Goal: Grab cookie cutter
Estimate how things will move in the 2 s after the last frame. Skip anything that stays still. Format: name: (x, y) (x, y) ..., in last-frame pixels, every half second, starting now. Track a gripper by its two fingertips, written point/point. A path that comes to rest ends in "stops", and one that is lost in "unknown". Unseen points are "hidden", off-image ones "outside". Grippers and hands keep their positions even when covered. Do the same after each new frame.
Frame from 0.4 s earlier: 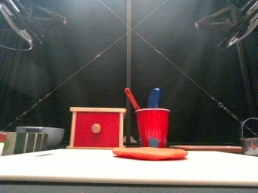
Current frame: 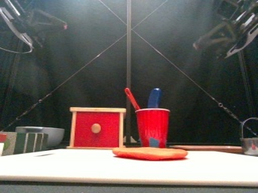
right gripper: (196, 47)/(195, 45) (236, 89)/(233, 89) (242, 111)/(238, 110) (252, 126)/(248, 125) (256, 135)/(253, 133)

